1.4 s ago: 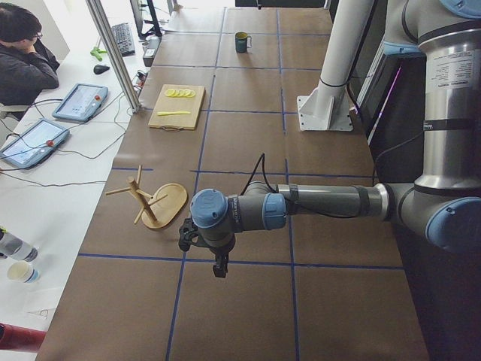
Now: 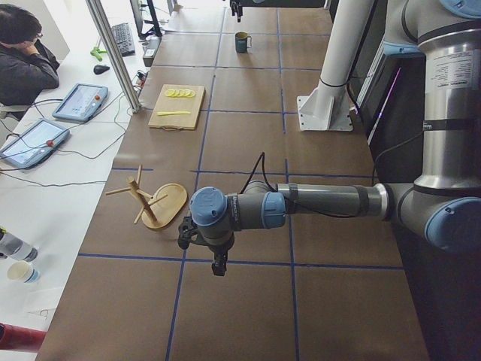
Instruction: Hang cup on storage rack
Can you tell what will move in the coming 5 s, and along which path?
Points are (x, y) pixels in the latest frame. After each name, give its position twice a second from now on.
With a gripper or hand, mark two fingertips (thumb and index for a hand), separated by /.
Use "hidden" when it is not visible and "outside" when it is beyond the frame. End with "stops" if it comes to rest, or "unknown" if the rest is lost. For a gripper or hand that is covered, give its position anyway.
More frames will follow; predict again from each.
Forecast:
dark teal cup: (242, 42) (242, 42) (242, 42) (242, 42) (242, 42) (239, 42) (235, 43) (230, 48) (226, 66) (233, 83) (240, 100)
robot's right gripper: (238, 20)/(233, 14) (241, 28)/(235, 22) (241, 32)/(235, 26) (238, 36)/(233, 30) (241, 41)/(235, 36) (239, 42)/(238, 41) (237, 41)/(237, 40) (228, 45)/(228, 45) (228, 66)/(228, 65) (236, 84)/(237, 83) (243, 97)/(244, 97)

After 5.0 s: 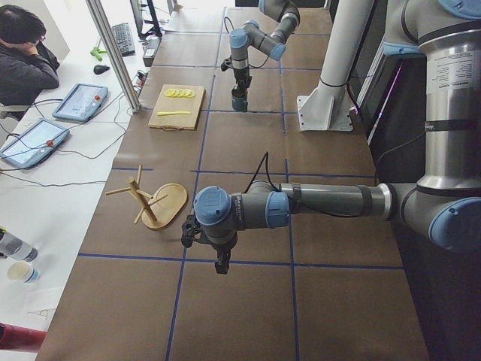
robot's left gripper: (226, 267)/(231, 239) (226, 267)/(231, 239) (226, 267)/(231, 239) (226, 267)/(231, 239) (226, 267)/(231, 240) (223, 265)/(228, 238) (210, 258)/(219, 231) (197, 240)/(207, 215) (192, 205)/(205, 183) (203, 163)/(220, 149) (218, 131)/(233, 121)
robot's right gripper: (243, 97)/(244, 97) (243, 102)/(246, 100) (238, 101)/(246, 93) (235, 78)/(242, 70) (221, 46)/(224, 38) (221, 23)/(220, 17) (236, 13)/(234, 7) (245, 11)/(243, 5) stops

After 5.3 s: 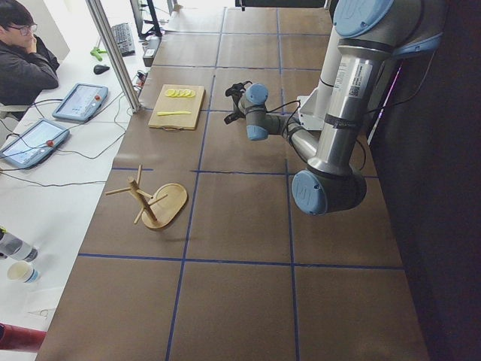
dark teal cup: (241, 104) (241, 104) (241, 104) (241, 104) (240, 103) (240, 103) (239, 100) (234, 95) (222, 92) (203, 95) (179, 102)
robot's left gripper: (229, 122)/(244, 114) (243, 117)/(257, 110) (244, 115)/(257, 109) (240, 112)/(253, 106) (236, 114)/(248, 108) (237, 114)/(248, 110) (241, 112)/(245, 110) (241, 105)/(243, 103) (231, 101)/(233, 98) (214, 109)/(215, 105) (194, 108)/(193, 103)

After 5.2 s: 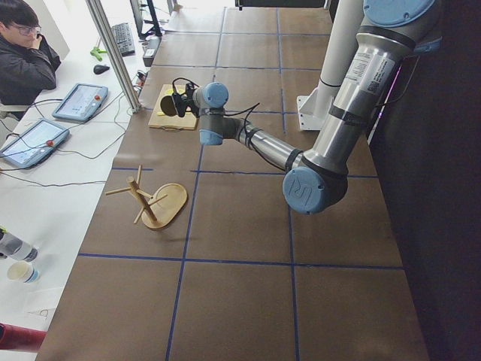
dark teal cup: (171, 105) (163, 113) (155, 122) (151, 131) (149, 140) (148, 148) (148, 156) (148, 164) (148, 172) (147, 178) (145, 178)
person's hand: (35, 41)/(40, 35) (29, 39)/(33, 32) (23, 37)/(27, 29) (17, 51)/(21, 47) (10, 70)/(15, 73) (7, 82)/(12, 88) (5, 90)/(11, 95) (5, 95)/(11, 99) stops
robot's left gripper: (189, 106)/(188, 101) (178, 104)/(175, 100) (168, 115)/(164, 112) (163, 126)/(159, 123) (160, 134)/(156, 132) (160, 140)/(155, 138) (159, 147)/(155, 145) (160, 157)/(155, 155) (159, 167)/(155, 166) (161, 172)/(153, 169) (169, 171)/(148, 165)

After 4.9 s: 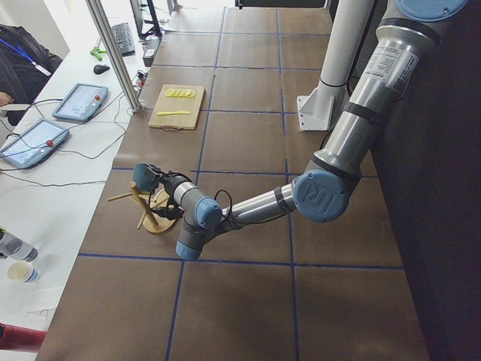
robot's left gripper: (168, 173)/(148, 167) (172, 161)/(152, 153) (180, 169)/(165, 150) (182, 186)/(178, 161) (183, 199)/(186, 174) (181, 208)/(188, 183) (170, 211)/(180, 187) (149, 240)/(167, 219) (145, 274)/(166, 253) (160, 271)/(175, 246) (202, 266)/(208, 238)

